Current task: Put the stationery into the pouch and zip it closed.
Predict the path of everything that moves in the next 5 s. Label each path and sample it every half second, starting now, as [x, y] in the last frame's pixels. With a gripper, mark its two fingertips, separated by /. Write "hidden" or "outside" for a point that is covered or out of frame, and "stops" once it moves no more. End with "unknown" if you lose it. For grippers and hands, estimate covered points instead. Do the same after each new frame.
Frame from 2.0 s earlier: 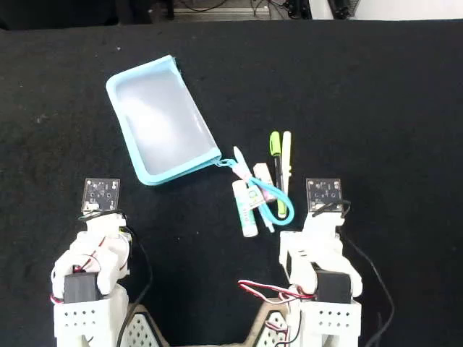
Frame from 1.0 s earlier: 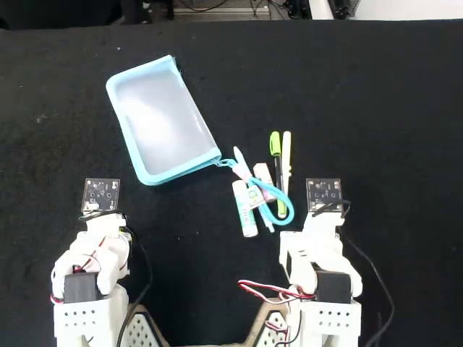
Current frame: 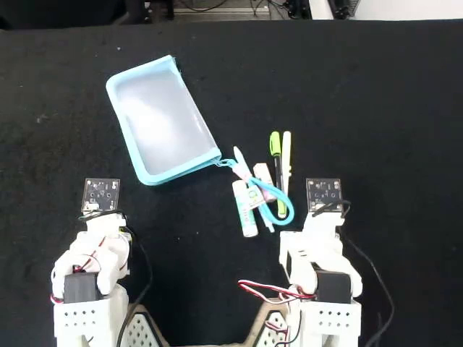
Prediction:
left gripper: [114, 228]/[119, 228] [114, 228]/[119, 228] [114, 228]/[119, 228] [114, 228]/[119, 228] [114, 228]/[119, 228] [114, 228]/[119, 228] [115, 228]/[121, 229] [117, 212]/[123, 212] [97, 148]/[102, 147] [105, 158]/[110, 158] [106, 165]/[112, 165]
right gripper: [311, 231]/[317, 231] [311, 231]/[317, 231] [311, 231]/[317, 231] [311, 231]/[317, 231] [311, 231]/[317, 231] [311, 231]/[317, 231] [311, 231]/[317, 231] [314, 231]/[319, 231] [324, 229]/[330, 231] [324, 230]/[330, 229] [325, 223]/[332, 222]

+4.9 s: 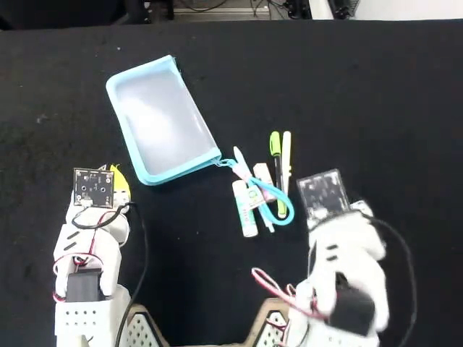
blue mesh zipper pouch: [163, 121] [163, 121] [163, 121] [163, 121] [163, 121] [163, 121] [163, 121] [163, 121] [165, 124] [169, 129] [173, 135]
left gripper: [106, 165]/[112, 165] [106, 165]/[112, 165] [106, 165]/[112, 165] [106, 165]/[112, 165] [90, 166]/[96, 166] [61, 172]/[83, 159] stops
right gripper: [327, 226]/[333, 225] [317, 211]/[324, 210] [277, 190]/[284, 187] [247, 168]/[256, 165] [225, 153]/[239, 144] [218, 158]/[235, 148] [218, 158]/[231, 151] [218, 158]/[227, 153] [218, 161]/[225, 157] [219, 166]/[226, 163] [220, 172]/[227, 169]

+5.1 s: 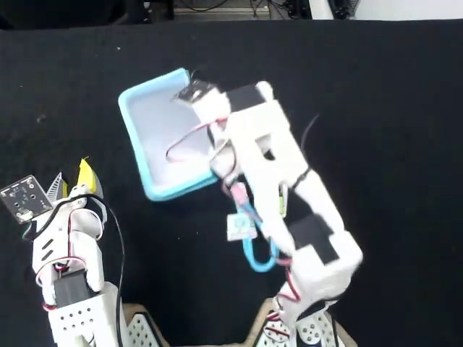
blue mesh zipper pouch: [174, 136] [179, 145] [185, 153] [190, 162] [194, 164] [194, 164] [194, 164] [196, 156] [185, 145] [163, 135] [144, 129]
white and green glue stick: [245, 208] hidden hidden hidden hidden hidden hidden hidden hidden hidden [277, 196]
green and black pen: [279, 174] [283, 173] [287, 171] [290, 170] [290, 170] [290, 170] [290, 170] hidden hidden hidden [290, 170]
slim white pen: [286, 174] [290, 174] [295, 174] [298, 173] [298, 173] [298, 173] [298, 173] hidden hidden hidden [298, 173]
left gripper: [61, 172]/[83, 159] [61, 172]/[83, 159] [61, 172]/[83, 159] [61, 172]/[83, 159] [61, 172]/[83, 159] [61, 172]/[83, 159] [61, 172]/[83, 159] [78, 169]/[101, 159] [101, 167]/[124, 163] [121, 168]/[143, 169] [135, 170]/[156, 175]
right gripper: [221, 173]/[227, 170] [234, 183]/[240, 179] [246, 193]/[252, 189] [255, 205]/[260, 201] [252, 213]/[258, 209] [252, 213]/[258, 209] [255, 206]/[260, 202] [260, 188]/[266, 184] [241, 173]/[247, 169] [204, 165]/[209, 161] [173, 163]/[179, 159]

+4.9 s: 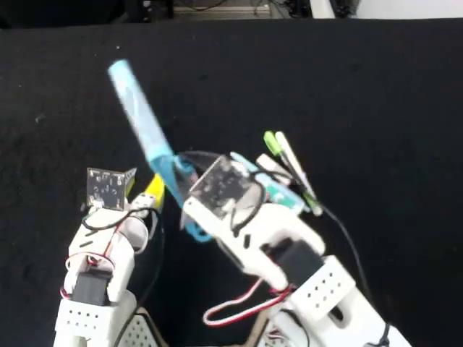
blue mesh zipper pouch: [145, 127] [144, 138] [143, 148] [143, 152] [145, 154] [146, 155] [146, 155] [146, 155] [149, 151] [151, 150] [158, 157]
left gripper: [136, 168]/[158, 173] [133, 177]/[148, 181] [130, 185]/[138, 188] [121, 187]/[131, 190] [130, 193]/[142, 198] [135, 197]/[154, 206] [137, 197]/[160, 207] [144, 195]/[165, 206] [117, 186]/[131, 192] [94, 177]/[101, 179] [88, 175]/[99, 176]
right gripper: [174, 159]/[179, 155] [173, 180]/[178, 176] [172, 202]/[178, 197] [170, 202]/[175, 197] [169, 201]/[175, 196] [170, 201]/[175, 196] [169, 202]/[175, 196] [169, 202]/[175, 196] [180, 197]/[187, 191] [192, 192]/[200, 184] [204, 193]/[212, 183]

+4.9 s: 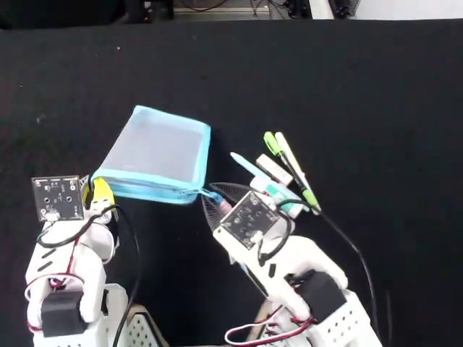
blue mesh zipper pouch: [156, 158] [163, 157] [169, 159] [164, 163] [159, 166] [158, 168] [158, 168] [161, 167] [163, 165] [165, 163] [165, 161]
left gripper: [89, 175]/[97, 176] [82, 173]/[106, 172] [103, 173]/[132, 177] [109, 178]/[122, 180] [106, 179]/[115, 181] [106, 178]/[115, 181] [107, 178]/[116, 181] [114, 182]/[123, 184] [120, 183]/[128, 186] [119, 180]/[127, 183] [116, 175]/[124, 178]
right gripper: [201, 194]/[210, 184] [214, 189]/[223, 177] [217, 186]/[226, 176] [215, 186]/[224, 176] [211, 189]/[218, 181] [210, 198]/[216, 192] stops

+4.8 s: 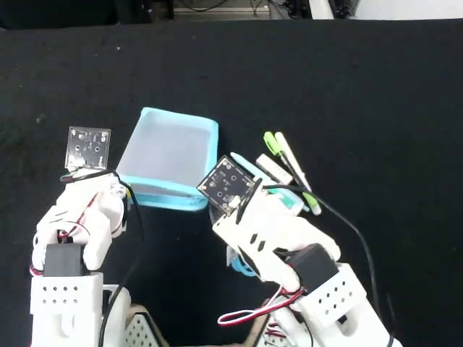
blue mesh zipper pouch: [166, 160] [164, 161] [162, 162] [160, 162] [160, 165] [160, 167] stops
white and green glue stick: [276, 197] hidden hidden hidden hidden hidden [276, 197] [276, 197] [276, 197] [279, 198] [295, 213]
light blue pen: [269, 181] hidden hidden hidden hidden hidden [269, 181] [269, 181] [269, 181] [271, 181] [281, 182]
left gripper: [117, 179]/[125, 181] [115, 170]/[123, 172] [113, 160]/[120, 163] [111, 154]/[119, 157] [111, 157]/[118, 160] [111, 160]/[118, 164] [111, 164]/[118, 168] [113, 171]/[120, 175] [115, 178]/[122, 182] [116, 182]/[123, 186] [116, 182]/[123, 186]
right gripper: [209, 201]/[216, 195] [208, 194]/[217, 188] [208, 187]/[218, 180] [211, 180]/[224, 174] [233, 179]/[247, 172] [254, 178]/[270, 171] [270, 176]/[287, 169] [264, 177]/[281, 168] [257, 178]/[275, 167] [261, 176]/[279, 166] [292, 172]/[309, 159]

